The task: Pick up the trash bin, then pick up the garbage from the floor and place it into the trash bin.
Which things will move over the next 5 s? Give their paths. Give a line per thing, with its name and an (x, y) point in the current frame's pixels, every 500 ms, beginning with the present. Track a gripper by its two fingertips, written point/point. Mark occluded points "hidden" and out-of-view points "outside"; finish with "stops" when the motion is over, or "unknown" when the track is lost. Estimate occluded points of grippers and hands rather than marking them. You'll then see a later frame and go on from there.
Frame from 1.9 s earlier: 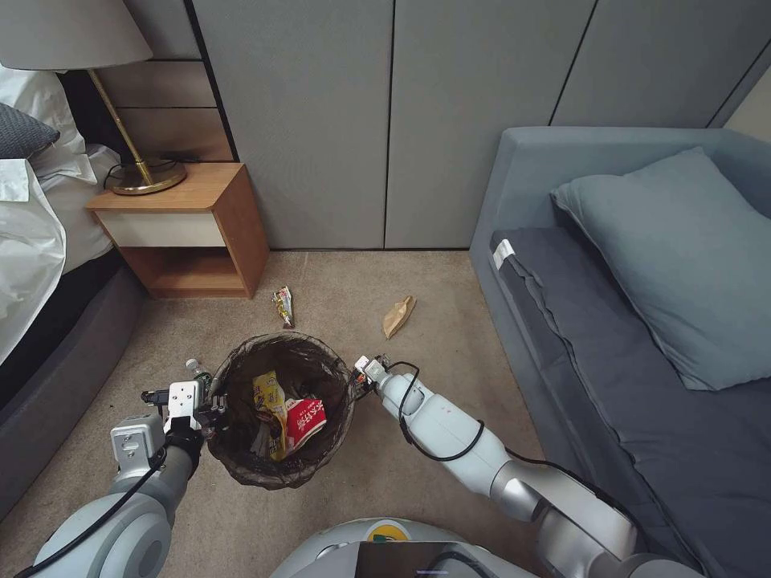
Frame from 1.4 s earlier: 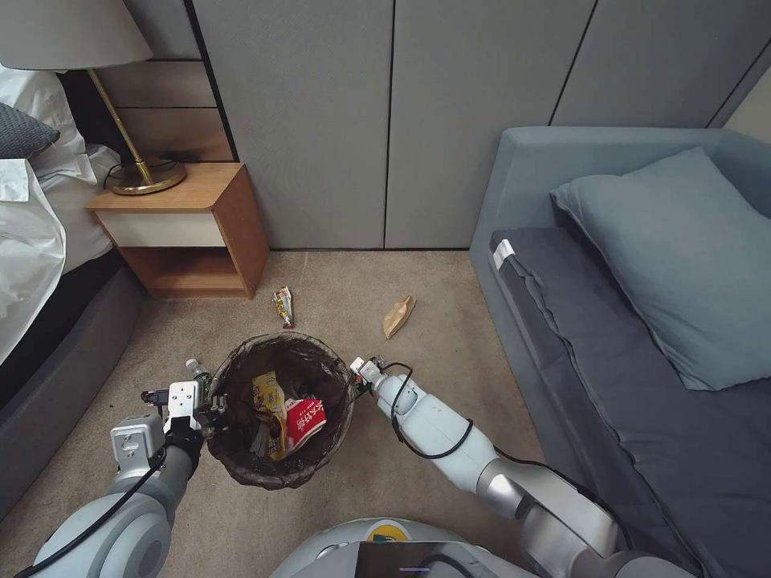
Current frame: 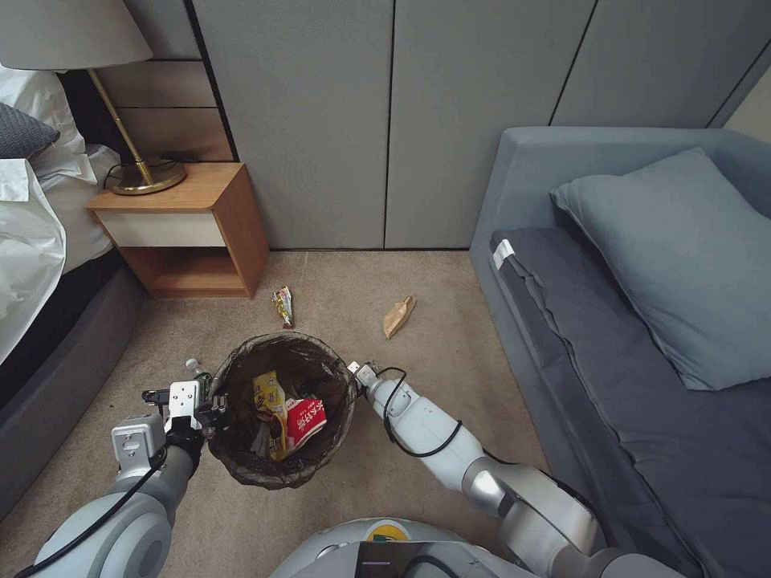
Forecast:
small red and black wrapper: (359, 384) (359, 384) (359, 384) hidden hidden hidden hidden (383, 289) (337, 289) (296, 329) (278, 368)
robot's right gripper: (360, 364)/(337, 389) (361, 365)/(338, 389) (363, 366)/(340, 390) (360, 371)/(345, 387) (357, 377)/(352, 382) (359, 374)/(359, 374) (372, 324)/(372, 324) (384, 276)/(384, 276) (332, 263)/(332, 263) (284, 333)/(283, 333) (275, 371)/(269, 380)

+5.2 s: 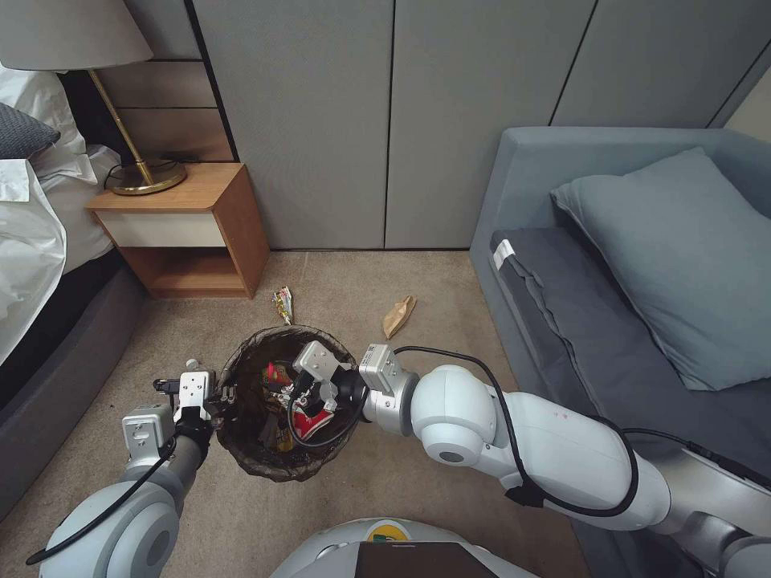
trash bin with black liner: (289, 403) (289, 403) (290, 397) (291, 392) (292, 389) stops
robot's left gripper: (237, 371)/(239, 371) (237, 371)/(239, 371) (237, 364)/(239, 364) (238, 360)/(239, 360) (239, 357)/(240, 357) (240, 350)/(241, 349) stops
robot's right gripper: (278, 366)/(264, 387) (293, 346)/(257, 395) (326, 272)/(280, 309) (443, 245)/(397, 264) (534, 278)/(478, 284) (556, 309)/(495, 309) stops

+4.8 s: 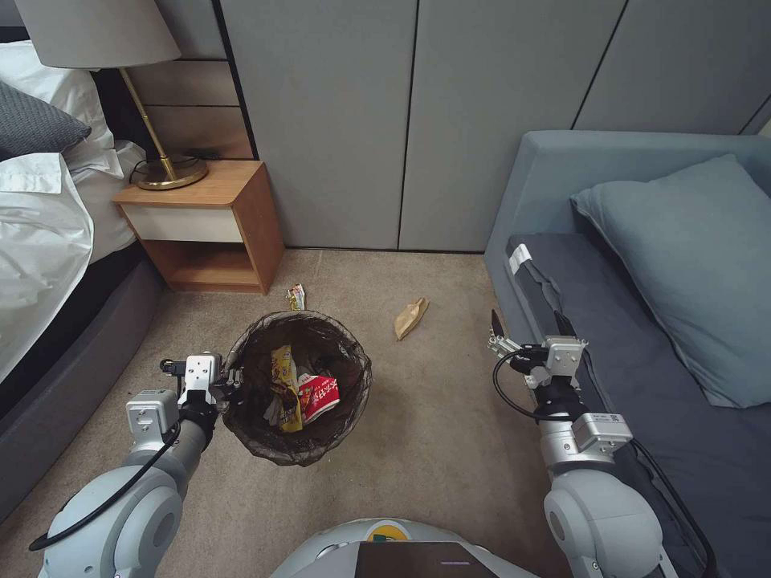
trash bin with black liner: (296, 389) (298, 384) (296, 383) (295, 385) (294, 389) (292, 396) (287, 410) (283, 420) (282, 421) stops
brown paper bag: (411, 318) (412, 318) (413, 322) (414, 342) (417, 357) (419, 370) stops
robot's left gripper: (244, 353)/(246, 352) (245, 348)/(246, 348) (244, 348)/(245, 348) (243, 350)/(244, 350) (243, 352)/(244, 352) (240, 360)/(241, 359) (237, 378)/(238, 378) (230, 386)/(231, 386) stops
robot's right gripper: (555, 313)/(495, 312) (554, 315)/(495, 313) (553, 316)/(494, 314) (551, 316)/(492, 315) (549, 317)/(491, 316) (529, 326)/(476, 324) (486, 341)/(444, 337) (442, 346)/(408, 340) (438, 357)/(406, 351) (443, 359)/(410, 352) (439, 366)/(408, 360)

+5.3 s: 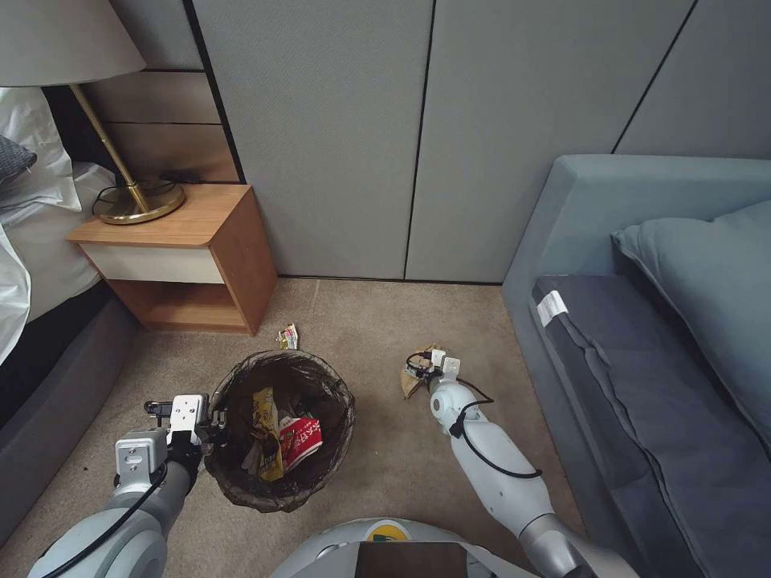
trash bin with black liner: (279, 431) (279, 431) (280, 431) (281, 430) (284, 428) (285, 428) (287, 425) (288, 422) stops
brown paper bag: (419, 370) (419, 370) (419, 370) (422, 360) (431, 309) (394, 280) (337, 303) (298, 347) (290, 379) (296, 399) (301, 414)
robot's left gripper: (228, 395)/(229, 395) (228, 395)/(229, 395) (228, 395)/(230, 395) (229, 394)/(230, 394) (231, 392)/(233, 392) (234, 391)/(235, 391) (235, 390)/(237, 390) (237, 385)/(238, 385) stops
robot's right gripper: (438, 365)/(407, 359) (428, 363)/(411, 360) (421, 362)/(420, 362) (423, 357)/(422, 357) (437, 297)/(436, 297) (413, 269)/(413, 269) (347, 300)/(347, 300) (301, 350)/(301, 350) (297, 384)/(297, 385) (304, 387)/(291, 402) (321, 361)/(287, 400)

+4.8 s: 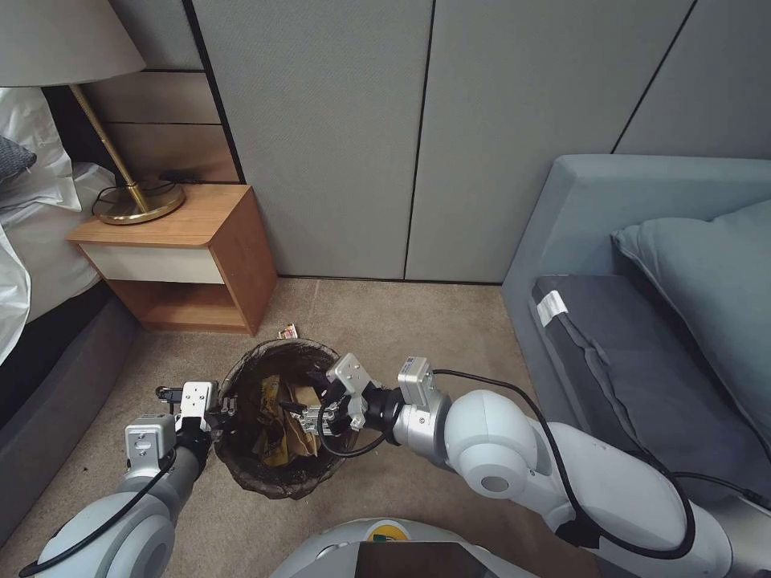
trash bin with black liner: (288, 419) (288, 414) (288, 409) (288, 395) (290, 387) (291, 383) stops
brown paper bag: (300, 415) (302, 412) (305, 409) (303, 395) (306, 386) (306, 382) stops
robot's left gripper: (238, 381)/(240, 381) (239, 379)/(241, 379) (237, 374)/(238, 374) (237, 361)/(238, 361) (239, 349)/(241, 349) stops
robot's right gripper: (312, 375)/(285, 406) (346, 322)/(303, 360) (459, 273)/(412, 291) (567, 297)/(505, 301) (587, 306)/(520, 307) (582, 310)/(517, 310) (580, 312)/(516, 312) stops

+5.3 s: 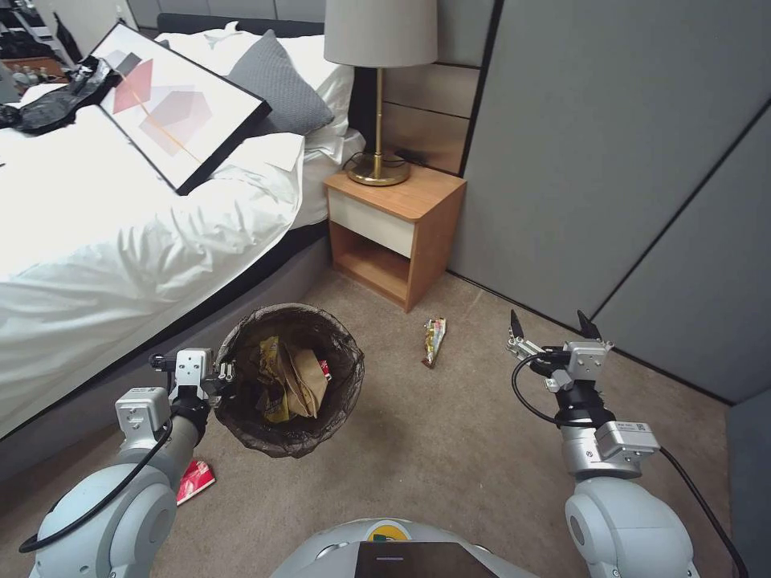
trash bin with black liner: (289, 380) (289, 380) (289, 379) (288, 379) (287, 379) (285, 378) (281, 377) (276, 375) (272, 380) (265, 390) (260, 393)
brown paper bag: (305, 380) (304, 379) (304, 378) (302, 378) (301, 378) (300, 377) (296, 375) (292, 374) (290, 380) (283, 391) (278, 395)
robot's left gripper: (235, 345)/(236, 345) (235, 347)/(236, 347) (234, 345)/(235, 345) (232, 345)/(234, 345) (231, 345)/(233, 345) (231, 345)/(233, 345) (225, 344)/(227, 344) (220, 343)/(222, 343) (215, 349)/(216, 349) (213, 362)/(214, 362) (203, 362)/(204, 362)
robot's right gripper: (579, 314)/(515, 312) (577, 314)/(515, 312) (580, 317)/(518, 314) (579, 319)/(517, 316) (580, 319)/(518, 316) (580, 320)/(518, 317) (577, 321)/(515, 318) (570, 320)/(509, 319) (556, 326)/(502, 324) (511, 346)/(471, 341) (487, 346)/(452, 340)

